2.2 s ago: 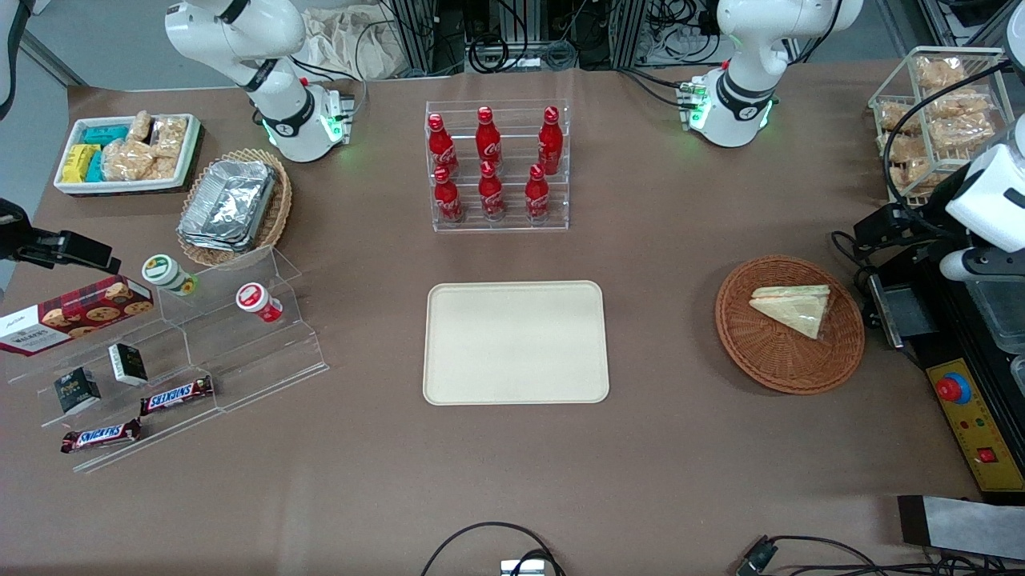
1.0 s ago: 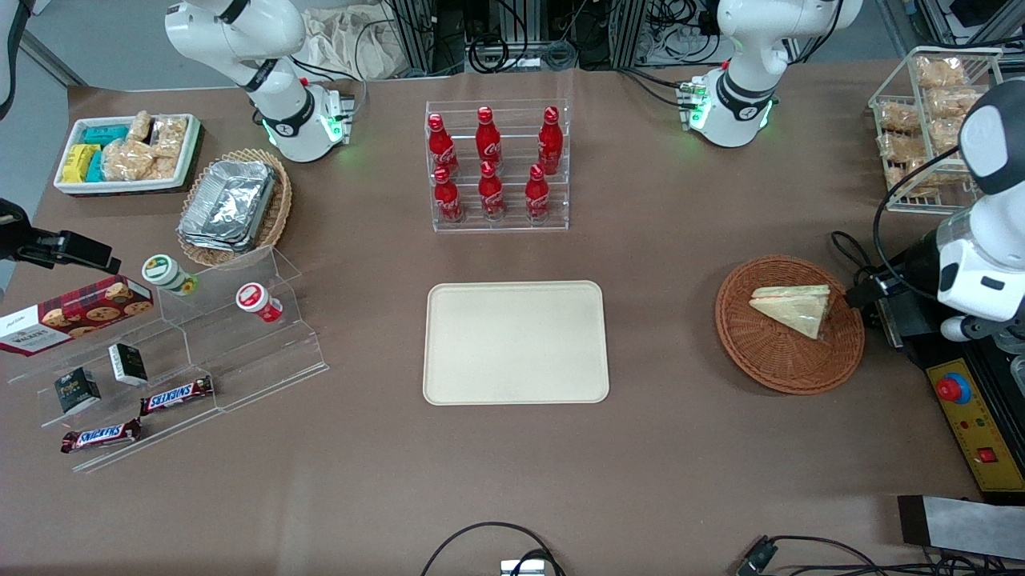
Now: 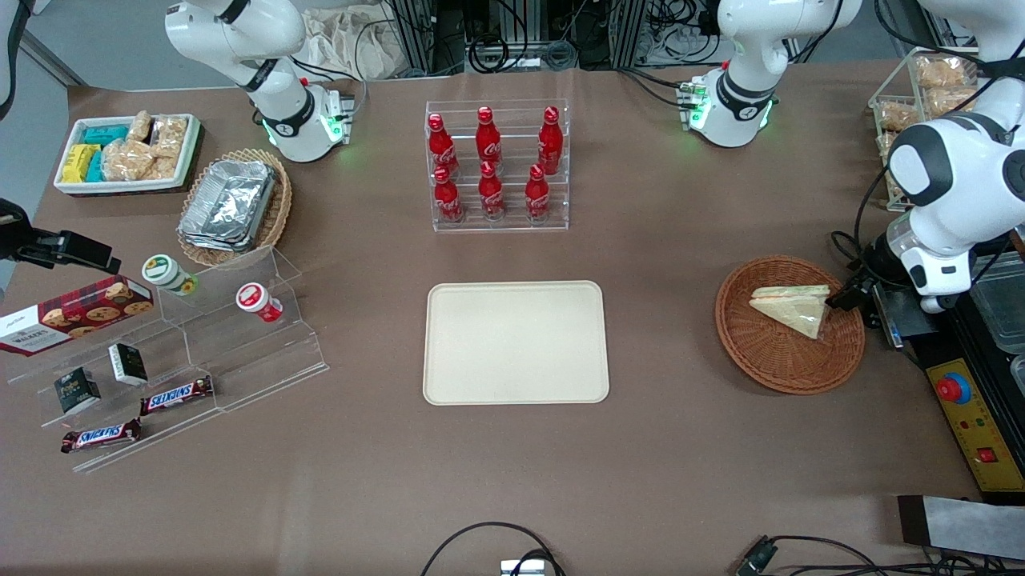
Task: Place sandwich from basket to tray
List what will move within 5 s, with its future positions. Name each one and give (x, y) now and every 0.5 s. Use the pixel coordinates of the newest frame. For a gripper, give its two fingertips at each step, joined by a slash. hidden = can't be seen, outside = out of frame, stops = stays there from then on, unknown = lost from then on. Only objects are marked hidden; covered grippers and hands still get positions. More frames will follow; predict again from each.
triangular sandwich: (796, 307) (796, 307) (796, 307) (796, 307) (794, 307) (792, 307) (780, 303) (758, 300) (698, 303) (640, 308) (595, 317)
gripper: (830, 303)/(850, 270) (822, 305)/(837, 272) (818, 309)/(831, 276) (811, 314)/(823, 281) (805, 311)/(813, 289) (806, 305)/(809, 297) (810, 296)/(816, 290) (767, 294)/(774, 292) (709, 293)/(716, 293) (643, 295)/(651, 295) (596, 304)/(603, 304)

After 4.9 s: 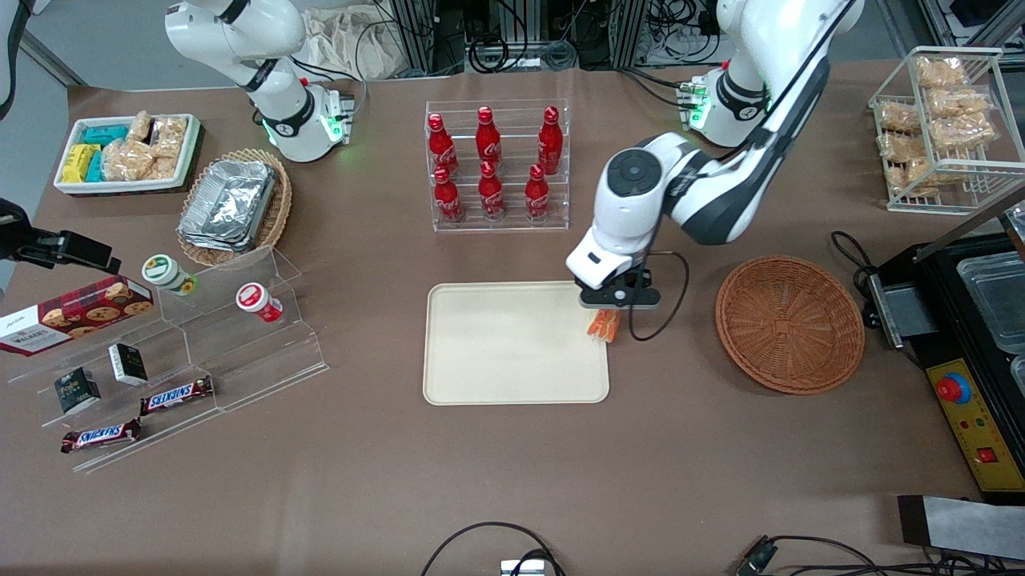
triangular sandwich: (602, 314) (583, 322) (573, 327) stops
gripper: (604, 300)/(612, 300) (582, 315)/(589, 315) (567, 318)/(574, 318) (567, 325)/(576, 325) (551, 334)/(588, 332) (580, 363)/(627, 351) (624, 370)/(675, 356) (689, 369)/(745, 353) (737, 366)/(794, 351) (763, 364)/(822, 353) (810, 353)/(872, 346)

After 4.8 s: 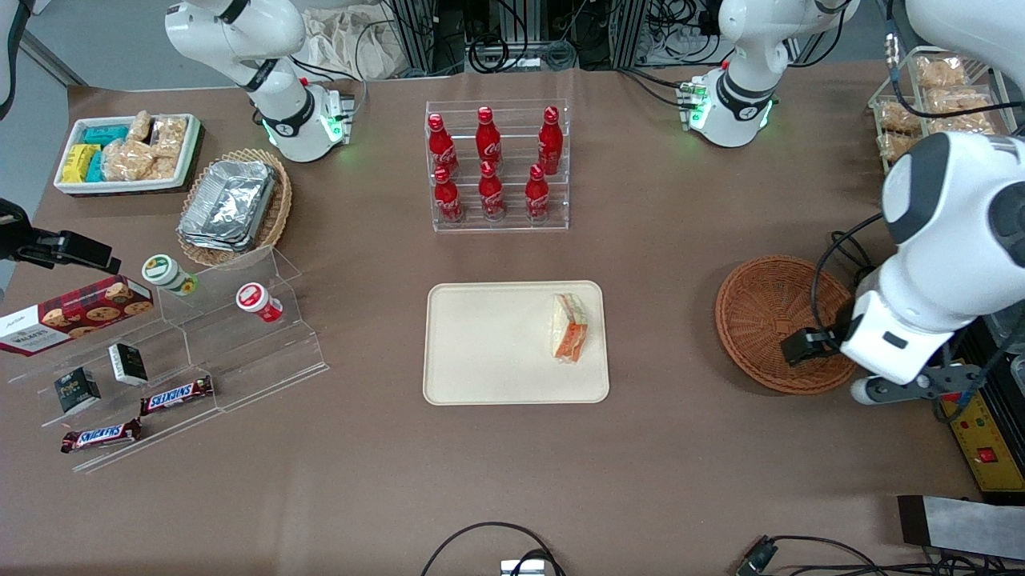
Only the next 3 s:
gripper: (792, 360)/(853, 350) (835, 339)/(900, 335) (869, 286)/(939, 285) (879, 248)/(951, 248) (870, 245)/(939, 242) (857, 245)/(925, 244) (857, 246)/(924, 245)

